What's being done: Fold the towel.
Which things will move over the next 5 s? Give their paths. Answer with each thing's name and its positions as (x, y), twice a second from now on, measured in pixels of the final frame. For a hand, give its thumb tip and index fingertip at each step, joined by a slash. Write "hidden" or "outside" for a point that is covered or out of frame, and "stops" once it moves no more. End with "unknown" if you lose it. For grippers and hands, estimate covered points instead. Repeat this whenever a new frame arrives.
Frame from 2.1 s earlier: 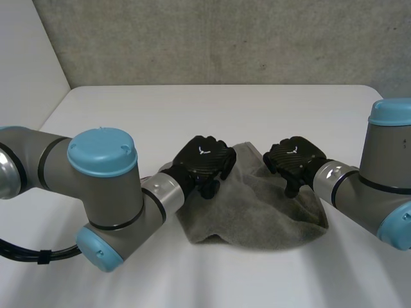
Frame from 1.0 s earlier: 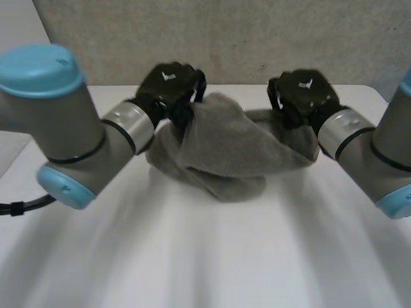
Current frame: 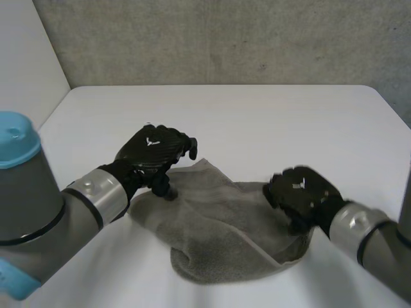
grey towel: (225, 223) (225, 221) (226, 221) (209, 105) (204, 145) (199, 185) (197, 200) stops
left robot hand: (172, 196)/(193, 158) (170, 239)/(191, 211) (171, 239)/(188, 219) (137, 82)/(143, 69) (136, 133)/(146, 107) (135, 184)/(150, 145) (126, 239)/(150, 199) (111, 253)/(133, 214) (102, 245)/(122, 208) (103, 244)/(123, 207) (104, 247)/(125, 210)
right robot hand: (294, 230)/(273, 205) (295, 291)/(261, 241) (283, 255)/(266, 241) (292, 80)/(280, 58) (291, 131)/(274, 103) (289, 182)/(267, 149) (319, 219)/(294, 184) (329, 231)/(302, 197) (320, 232)/(294, 199) (309, 218)/(289, 192) (303, 202)/(292, 187)

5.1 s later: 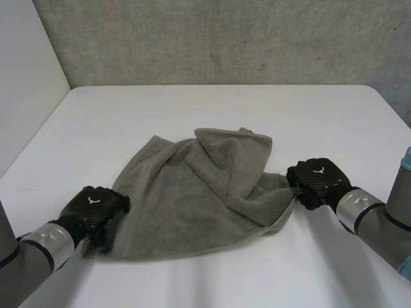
grey towel: (194, 198) (192, 200) (192, 200) (192, 200) (189, 194) (189, 193) (194, 197) (197, 197) (198, 193) (204, 171) (206, 118)
left robot hand: (104, 248)/(126, 211) (103, 266)/(131, 224) (102, 258)/(127, 225) (106, 246)/(121, 226) (105, 218)/(115, 205) (106, 223)/(120, 204) (111, 259)/(133, 227) (114, 263)/(134, 234) (114, 247)/(128, 229) (97, 192)/(107, 178) (85, 100)/(94, 92)
right robot hand: (302, 198)/(292, 185) (300, 200)/(290, 187) (298, 201)/(289, 188) (298, 202)/(288, 189) (305, 180)/(296, 168) (308, 173)/(299, 161) (304, 185)/(295, 172) (301, 190)/(292, 178) (300, 191)/(290, 179) (315, 147)/(305, 135) (323, 76)/(313, 69)

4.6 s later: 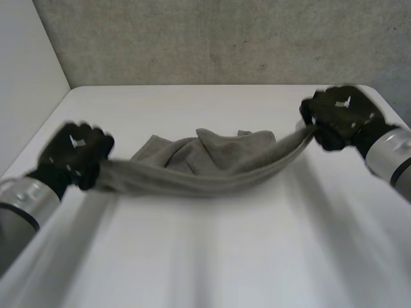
grey towel: (205, 166) (206, 106) (206, 70) (205, 129) (204, 153) (207, 148) (211, 137) (215, 155) (214, 170) (211, 172) (211, 172)
left robot hand: (93, 180)/(101, 166) (83, 80)/(92, 74) (83, 23)/(91, 20) (96, 130)/(101, 119) (93, 168)/(99, 157) (89, 163)/(94, 152) (82, 155)/(88, 145) (76, 151)/(83, 139) (84, 148)/(91, 135) (108, 154)/(116, 126) (120, 172)/(132, 120)
right robot hand: (319, 135)/(309, 124) (324, 61)/(314, 55) (319, 34)/(308, 29) (297, 160)/(284, 149) (295, 206)/(282, 192) (307, 182)/(295, 167) (326, 138)/(317, 126) (341, 144)/(328, 132) (328, 152)/(313, 141) (294, 150)/(281, 136) (310, 177)/(288, 148)

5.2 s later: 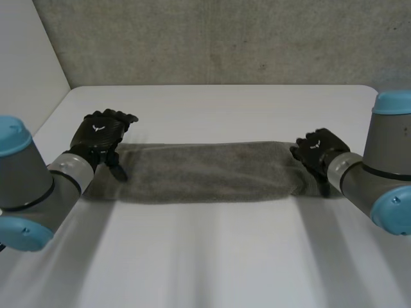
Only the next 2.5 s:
grey towel: (211, 172) (215, 172) (270, 178) (241, 182) (237, 182) (237, 182)
left robot hand: (123, 179)/(136, 120) (123, 178)/(133, 118) (122, 178)/(132, 116) (123, 179)/(133, 118) (125, 181)/(136, 120) (134, 185)/(147, 124)
right robot hand: (323, 193)/(295, 158) (334, 188)/(320, 172) (393, 147)/(383, 135) (200, 174)/(189, 161) (264, 170)/(232, 118) (311, 218)/(289, 185)

